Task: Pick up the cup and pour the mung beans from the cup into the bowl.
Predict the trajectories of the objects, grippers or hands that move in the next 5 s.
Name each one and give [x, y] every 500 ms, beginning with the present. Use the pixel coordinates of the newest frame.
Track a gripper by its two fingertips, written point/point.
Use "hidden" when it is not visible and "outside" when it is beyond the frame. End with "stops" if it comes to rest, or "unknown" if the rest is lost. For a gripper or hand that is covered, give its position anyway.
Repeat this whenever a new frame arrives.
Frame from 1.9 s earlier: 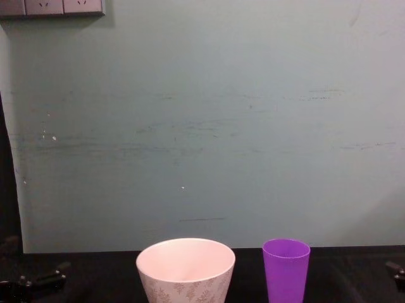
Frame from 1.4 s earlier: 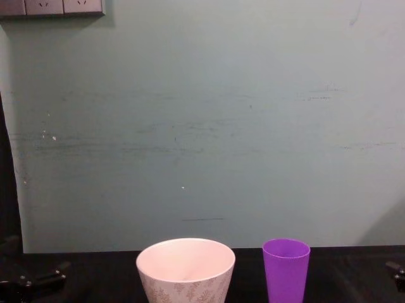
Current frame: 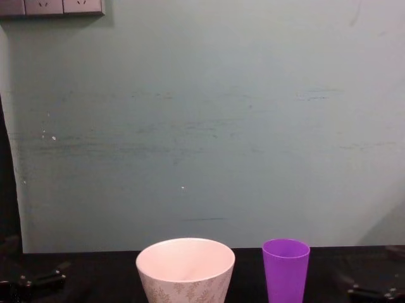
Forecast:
purple plastic cup: [286, 276] [286, 276] [286, 276] [285, 275] [284, 271] [294, 245] [302, 223] [303, 220] stops
robot's right gripper: [343, 284]/[384, 254] [298, 285]/[337, 259] [270, 279]/[308, 257] [256, 274]/[293, 253] [256, 268]/[285, 253] [264, 241]/[293, 228] [274, 211]/[305, 200] stops

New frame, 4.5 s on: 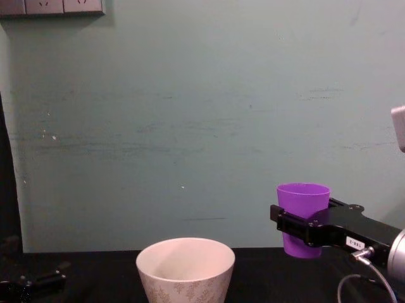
purple plastic cup: [302, 220] [302, 220] [302, 220] [302, 220] [302, 220] [302, 220] [302, 220] [302, 220] [288, 215] [263, 210] [242, 206]
robot's right gripper: [273, 212]/[304, 202] [273, 212]/[304, 202] [273, 212]/[304, 202] [273, 212]/[304, 202] [273, 212]/[304, 202] [273, 212]/[304, 202] [273, 212]/[304, 202] [273, 212]/[304, 202] [261, 212]/[290, 195] [238, 219]/[259, 192] [223, 221]/[237, 188]

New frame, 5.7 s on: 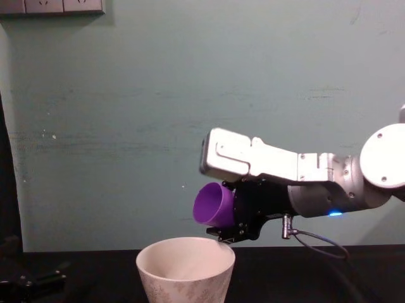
purple plastic cup: [223, 208] [215, 211] [207, 217] [202, 222] [199, 224] [198, 225] [196, 225] [195, 226] [193, 227] stops
robot's right gripper: [212, 231]/[214, 193] [205, 234]/[204, 195] [200, 238]/[194, 199] [200, 244]/[191, 206] [199, 246]/[188, 208] [198, 247]/[185, 209] [197, 249]/[183, 212] [197, 251]/[182, 214] [196, 251]/[180, 214] [194, 252]/[178, 215] [195, 252]/[176, 216]

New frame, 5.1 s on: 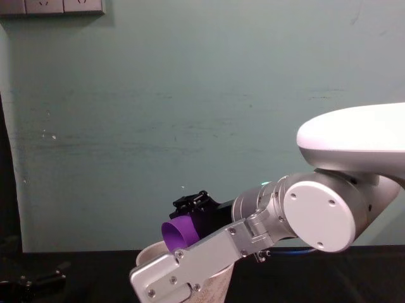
purple plastic cup: [191, 227] [190, 226] [189, 227] [196, 219] [220, 202] [245, 211] [270, 220] [279, 236] [287, 252] [289, 262] [289, 271]
robot's right gripper: [195, 251]/[175, 216] [194, 246]/[172, 213] [193, 245]/[168, 215] [195, 238]/[176, 203] [210, 221]/[209, 180] [232, 222]/[244, 183] [246, 230]/[269, 199] [253, 240]/[281, 220] [260, 251]/[289, 235] [259, 252]/[290, 238] [261, 268]/[292, 253]

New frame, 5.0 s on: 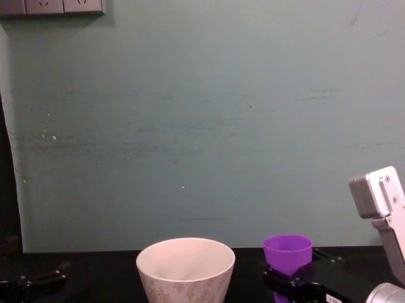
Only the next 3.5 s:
purple plastic cup: [289, 271] [288, 278] [289, 283] stops
robot's right gripper: [261, 268]/[292, 253] [260, 275]/[292, 259] [260, 253]/[302, 234] [275, 217]/[316, 200] [322, 225]/[366, 212] [329, 246]/[373, 232] stops

